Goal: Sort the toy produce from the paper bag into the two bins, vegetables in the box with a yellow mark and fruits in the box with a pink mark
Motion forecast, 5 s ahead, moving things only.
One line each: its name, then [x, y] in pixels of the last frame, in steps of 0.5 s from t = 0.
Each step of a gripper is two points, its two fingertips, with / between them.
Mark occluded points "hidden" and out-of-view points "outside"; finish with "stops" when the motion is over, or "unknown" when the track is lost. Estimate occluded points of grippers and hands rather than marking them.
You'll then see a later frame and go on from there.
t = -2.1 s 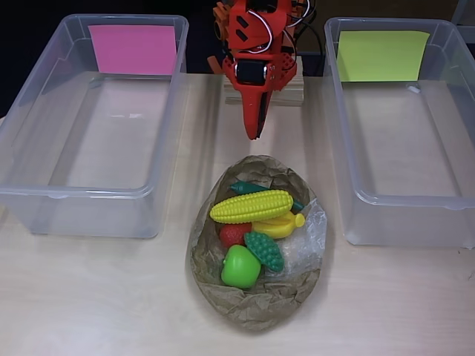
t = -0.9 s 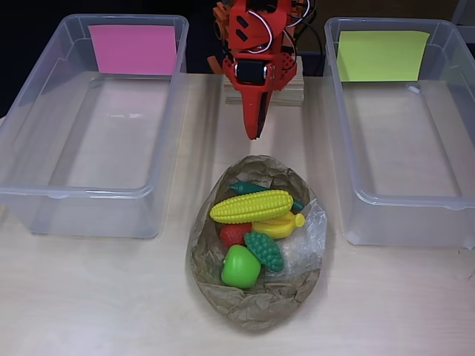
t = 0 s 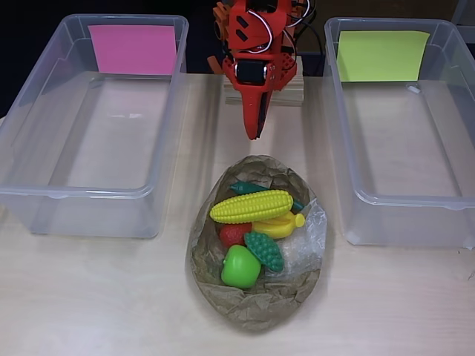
gripper: [255, 138]/[255, 138] [255, 138]/[255, 138] [269, 125]/[269, 125] [281, 104]/[281, 104] [285, 125]/[285, 125] [282, 156]/[282, 156] [262, 175]/[262, 175] [265, 185]/[265, 186] [265, 187]/[266, 192] [252, 184]/[256, 219] [247, 200]/[248, 220]

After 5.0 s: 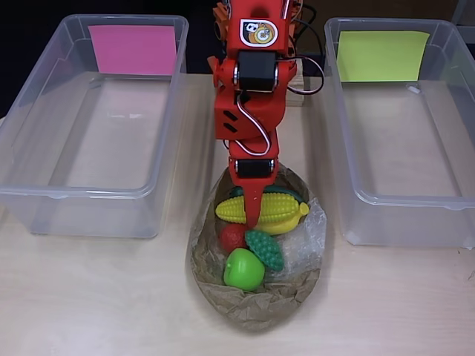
yellow toy corn cob: [258, 208] [286, 164] [353, 108] [390, 83] [399, 76] [373, 111] stops
gripper: [247, 200]/[248, 220] [263, 171]/[265, 188] [347, 100]/[344, 113] [410, 61]/[400, 71] [405, 71]/[390, 79] [452, 66]/[435, 96] [414, 123]/[430, 133] [290, 193]/[271, 220] [280, 229]/[254, 256] [278, 241]/[249, 267] [288, 247]/[264, 267]

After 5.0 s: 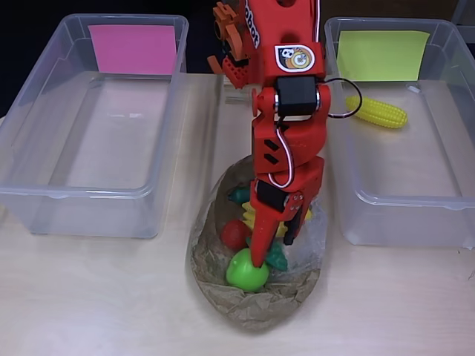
bumpy green toy vegetable: [268, 253] [273, 243] [277, 233] [282, 222] [282, 185] [361, 116] [418, 104] [407, 138] [392, 148] stops
yellow toy banana bunch: [275, 219] [276, 215] [277, 212] stops
gripper: [288, 247]/[264, 267] [300, 232]/[281, 248] [292, 224]/[283, 232] [292, 209]/[291, 210] [275, 183]/[274, 184] [379, 91]/[379, 92] [431, 91]/[430, 92] [422, 124]/[414, 130] [444, 110]/[433, 124] [380, 138]/[382, 143] [267, 170]/[262, 186]

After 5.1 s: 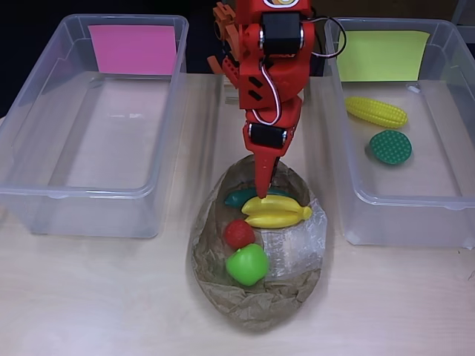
yellow toy banana bunch: [275, 211] [275, 212] [276, 217] [271, 228] [262, 190] [196, 106] [116, 82] [111, 105] [121, 140] [125, 154] [125, 154]
dark green toy chili pepper: [260, 197] [260, 197] [264, 200] [258, 215] stops
red toy strawberry: [239, 234] [240, 234] [240, 235] [231, 245] stops
gripper: [269, 174]/[264, 189] [279, 192]/[271, 211] [279, 205]/[270, 224] [267, 227]/[265, 231] [278, 199]/[276, 203] [208, 97]/[204, 99] [118, 87]/[113, 87] [113, 94]/[92, 90] [107, 91]/[81, 86] [97, 121]/[71, 116] [119, 141]/[94, 141]

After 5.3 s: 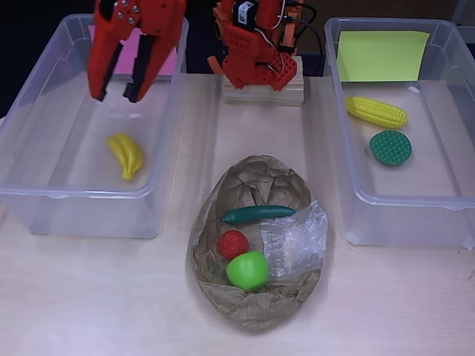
dark green toy chili pepper: [258, 214] [258, 214] [257, 216] [257, 219] [257, 222] [296, 164] [334, 106] [379, 56] [379, 83] [364, 120] [364, 121]
gripper: [127, 102]/[104, 99] [269, 158]/[257, 165] [282, 180]/[273, 196] [259, 189]/[254, 207] [260, 212]/[257, 232] [264, 192]/[263, 195] [309, 135]/[307, 137] [380, 65]/[377, 66] [386, 82]/[374, 84] [403, 101]/[386, 109] [439, 134]/[435, 144]

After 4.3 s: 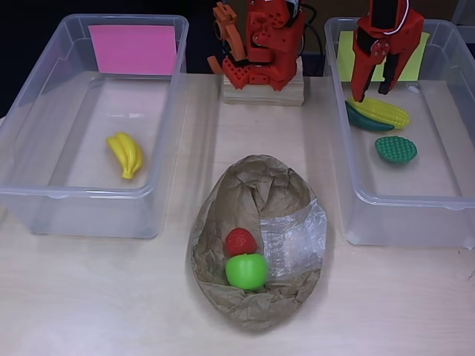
red toy strawberry: [240, 243] [240, 243] [240, 243] [240, 243] [240, 243] [245, 242] [251, 237] [255, 187] [221, 129] [161, 86] [125, 60]
gripper: [386, 96]/[369, 101] [450, 113]/[441, 125] [397, 171]/[393, 181] [294, 233]/[263, 246] [282, 234]/[233, 242] [269, 241]/[227, 251] [261, 245]/[240, 251] [270, 203]/[250, 209] [209, 131]/[188, 131] [140, 75]/[121, 71] [143, 76]/[111, 64]

